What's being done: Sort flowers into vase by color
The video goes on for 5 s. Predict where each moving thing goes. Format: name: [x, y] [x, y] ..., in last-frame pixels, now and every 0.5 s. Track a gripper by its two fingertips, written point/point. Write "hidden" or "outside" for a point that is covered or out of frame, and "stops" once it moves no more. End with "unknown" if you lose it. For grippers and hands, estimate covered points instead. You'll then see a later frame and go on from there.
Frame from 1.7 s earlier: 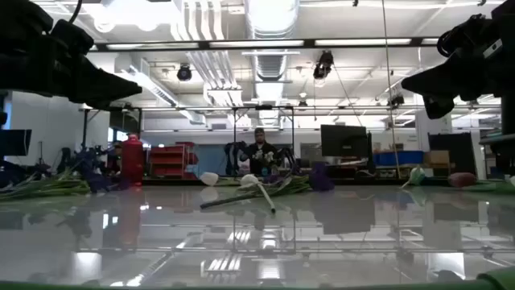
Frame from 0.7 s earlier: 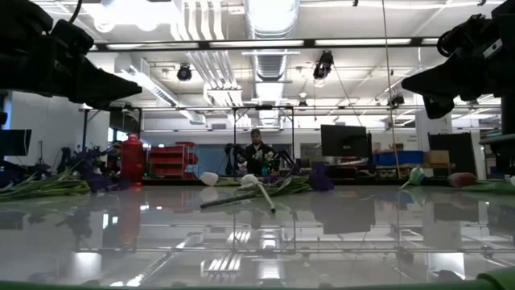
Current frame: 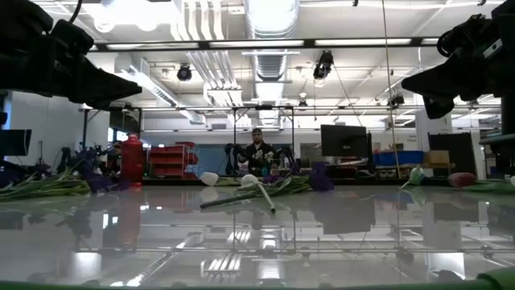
purple iris bunch: [53, 184] [53, 184] [53, 184] [53, 184] [53, 184] [52, 183] [49, 182] [94, 101] [141, 20] [158, 24] [205, 22]
robot's left gripper: [139, 91]/[136, 88] [138, 100]/[140, 99] [136, 86]/[138, 81] [156, 81]/[159, 74] [82, 138]/[105, 137] outside/[40, 192] [9, 201]/[30, 208] [143, 126]/[144, 126] [135, 31]/[135, 31] [163, 67]/[163, 67] [208, 44]/[208, 44]

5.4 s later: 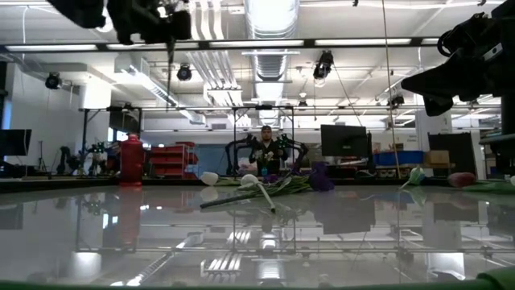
purple iris bunch: [170, 19] [148, 35] [142, 52] [131, 68] [138, 81] [141, 95] stops
robot's left gripper: [171, 40]/[171, 40] [147, 49]/[147, 49] [142, 61]/[142, 61] [132, 81]/[132, 81] [137, 95]/[143, 95] [117, 90]/[129, 91] [115, 96]/[131, 93] [124, 91]/[137, 82] [199, 76]/[204, 54] [288, 126]/[307, 116] [284, 172]/[304, 176]

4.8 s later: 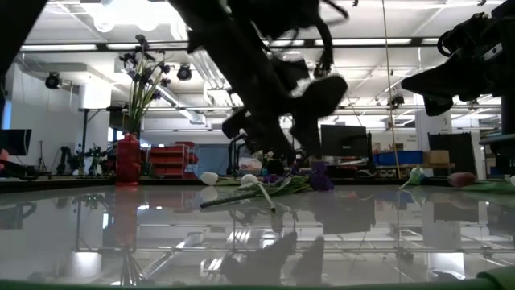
purple iris bunch: [285, 185] [284, 185] [287, 183] [313, 151] [320, 67] [248, 45] [177, 24] [115, 7] [104, 16] [104, 38] [113, 52]
robot's left gripper: [295, 157]/[317, 155] [280, 170]/[299, 177] [270, 193]/[287, 198] [322, 149]/[323, 149] [322, 51]/[322, 51] [221, 28]/[221, 28] [155, 18]/[155, 18] [120, 6]/[120, 6] [105, 17]/[105, 17] [106, 46]/[106, 46] [117, 54]/[117, 54]

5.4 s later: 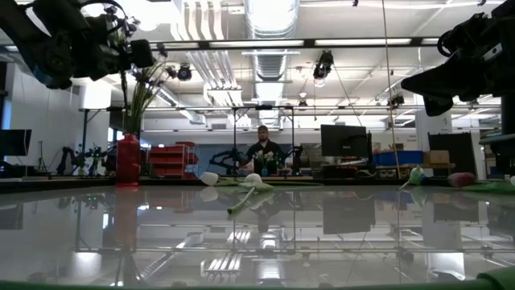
purple iris bunch: [121, 61] [127, 68] [136, 79] [142, 87] [143, 89] [136, 87] [134, 84] [134, 84] [132, 88] [132, 93] [132, 95]
robot's left gripper: [123, 60]/[123, 60] [127, 67]/[127, 67] [134, 80]/[134, 80] [137, 95]/[141, 94] [136, 96]/[145, 95] [122, 99]/[131, 99] [121, 94]/[130, 93] [127, 95]/[135, 92] [127, 105]/[128, 105] [128, 112]/[128, 112] [130, 114]/[132, 113]

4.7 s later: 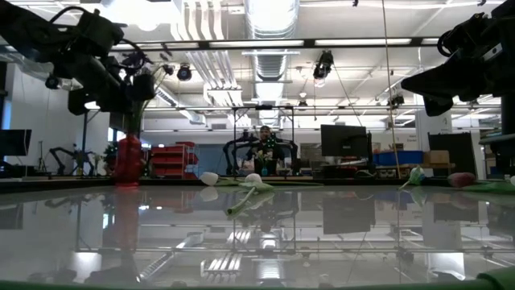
robot's left gripper: [131, 113]/[131, 113] [127, 115]/[134, 114] [125, 98]/[136, 96] [123, 77]/[133, 73] [141, 38]/[144, 29] outside outside [231, 55]/[222, 23] [46, 182]/[2, 163] [55, 189]/outside outside
robot's right gripper: [404, 91]/[404, 91] [404, 91]/[404, 91] [404, 91]/[404, 91] [404, 91]/[404, 91] [404, 91]/[404, 91] [404, 91]/[404, 91] [404, 91]/[404, 91] [403, 88]/[403, 88] [400, 74]/[400, 74] [400, 75]/[400, 75] [401, 80]/[401, 80]

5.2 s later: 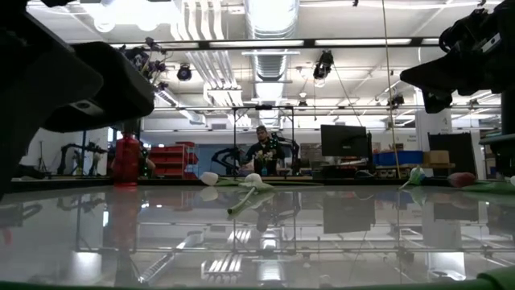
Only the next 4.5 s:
pink tulip: [362, 286] [369, 235] [264, 177] [237, 189] [218, 193] [213, 194] [216, 182] [215, 122] [188, 63] [171, 40]
robot's left gripper: outside [100, 150]/[99, 150] [113, 142]/[113, 142] [128, 180]/[130, 179] [241, 176]/[250, 177] [236, 196]/[244, 196] [232, 206]/[232, 206] [234, 106]/[234, 106] [197, 39]/[197, 39] [178, 22]/[178, 22]
robot's right gripper: [402, 83]/[402, 83] [402, 83]/[402, 83] [405, 95]/[405, 95] [405, 97]/[405, 97] stops

